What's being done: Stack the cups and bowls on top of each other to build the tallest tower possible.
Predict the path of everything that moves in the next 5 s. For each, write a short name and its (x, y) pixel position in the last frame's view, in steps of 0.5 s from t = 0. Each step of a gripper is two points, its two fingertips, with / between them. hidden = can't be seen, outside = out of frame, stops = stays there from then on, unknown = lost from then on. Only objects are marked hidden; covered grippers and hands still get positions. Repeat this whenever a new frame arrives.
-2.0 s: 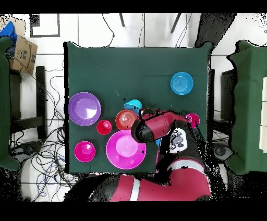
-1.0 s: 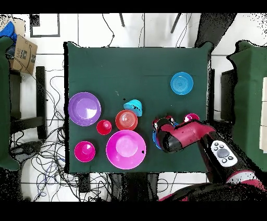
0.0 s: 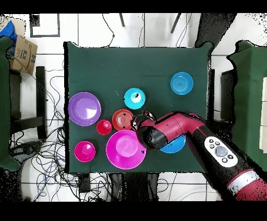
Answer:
orange bowl: (123, 120) (123, 120) (123, 120) (123, 120) (126, 121) (130, 122) (126, 118) (119, 110) stops
gripper: (135, 116)/(142, 112) (133, 113)/(139, 108) (131, 114)/(137, 109) (127, 121)/(133, 116) (130, 126)/(135, 120) (133, 128)/(138, 123) (135, 127)/(141, 123) (139, 122)/(146, 118) (137, 118)/(144, 114) (133, 118)/(140, 114) (128, 120)/(134, 115)

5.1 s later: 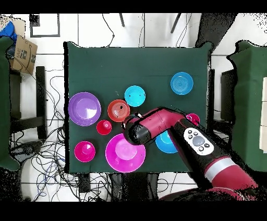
orange bowl: (119, 110) (119, 110) (119, 111) (119, 114) (124, 116) (127, 118) (127, 118) (127, 119) (128, 120) (126, 121) (120, 122)
gripper: (128, 120)/(134, 115) (122, 119)/(128, 115) (121, 119)/(128, 115) (128, 119)/(135, 115) (133, 117)/(140, 114) (135, 116)/(142, 113) (138, 113)/(145, 111) (134, 114)/(141, 113) (129, 114)/(137, 113) (126, 116)/(133, 115) (123, 119)/(130, 117)

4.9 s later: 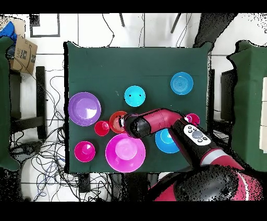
orange bowl: (120, 122) (121, 123) (121, 123) (120, 123) (115, 118) (114, 117) (118, 118) (123, 115) (118, 115) (112, 114) (114, 109)
gripper: (123, 119)/(130, 117) (122, 118)/(129, 117) (121, 117)/(129, 115) (123, 115)/(127, 114) (124, 114)/(124, 114) (124, 113)/(124, 113) (128, 114)/(128, 114) (134, 110)/(134, 110) (128, 109)/(128, 109) (120, 107)/(120, 107) (121, 100)/(121, 100)

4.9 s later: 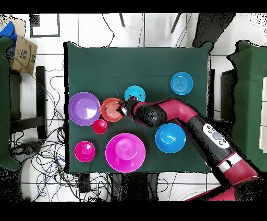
orange bowl: (113, 110) (117, 105) (121, 101) (126, 97) (131, 94) (133, 93) (134, 95) (137, 98) (138, 99) (138, 100) (134, 100)
gripper: (120, 102)/(120, 102) (125, 96)/(125, 96) (128, 93)/(128, 93) (133, 90)/(133, 90) (136, 85)/(136, 85) (138, 84)/(138, 84) (140, 87)/(140, 87) (142, 90)/(142, 90) (144, 91)/(144, 91) (143, 91)/(143, 91) (139, 92)/(139, 92)

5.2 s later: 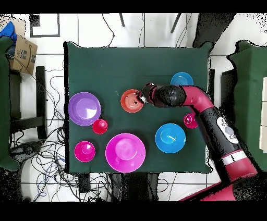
gripper: (137, 92)/(137, 92) (131, 96)/(136, 91) (131, 97)/(136, 91) (134, 97)/(138, 91) (142, 95)/(147, 88) (135, 85)/(141, 77) (120, 82)/(125, 74) (118, 87)/(123, 80) (116, 86)/(121, 79) (110, 87)/(115, 80) (103, 86)/(107, 79)

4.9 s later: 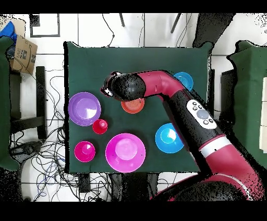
gripper: (105, 87)/(110, 80) (98, 87)/(103, 79) (93, 88)/(98, 81) (95, 82)/(100, 75) (102, 82)/(107, 76) (106, 85)/(112, 79) (107, 91)/(113, 85) (108, 93)/(114, 87) (109, 91)/(115, 85) (105, 91)/(110, 84) (98, 95)/(104, 88)

